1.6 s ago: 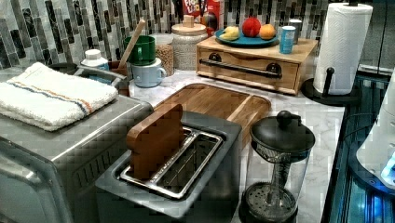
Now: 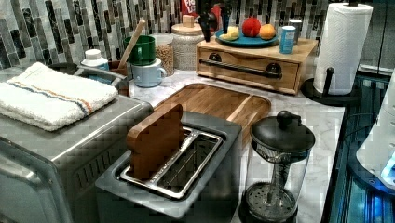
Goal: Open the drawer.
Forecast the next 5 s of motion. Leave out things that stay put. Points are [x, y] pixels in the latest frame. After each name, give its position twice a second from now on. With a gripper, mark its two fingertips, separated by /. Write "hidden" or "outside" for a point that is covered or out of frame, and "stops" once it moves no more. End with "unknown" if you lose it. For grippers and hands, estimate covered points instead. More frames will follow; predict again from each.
wooden drawer with black handle: [252, 64] [252, 64] [252, 64] [252, 64] [252, 64] [252, 64] [252, 64] [252, 64] [247, 69] [240, 75] [234, 80]
black robot gripper: [208, 42]/[225, 33] [213, 43]/[229, 34] [218, 44]/[233, 35] [223, 55]/[237, 46] [227, 73]/[239, 62] [230, 88]/[242, 76] [230, 90]/[244, 79] [223, 90]/[241, 80] [210, 98]/[230, 87] [197, 107]/[217, 95] [190, 112]/[209, 100]

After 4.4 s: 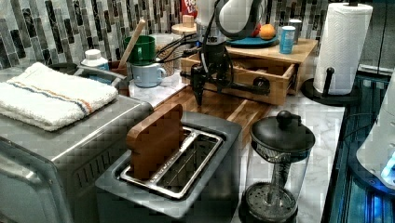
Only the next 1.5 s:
wooden drawer with black handle: [242, 73] [235, 80] stops
black robot gripper: [199, 105]/[219, 93] [191, 112]/[209, 100] stops

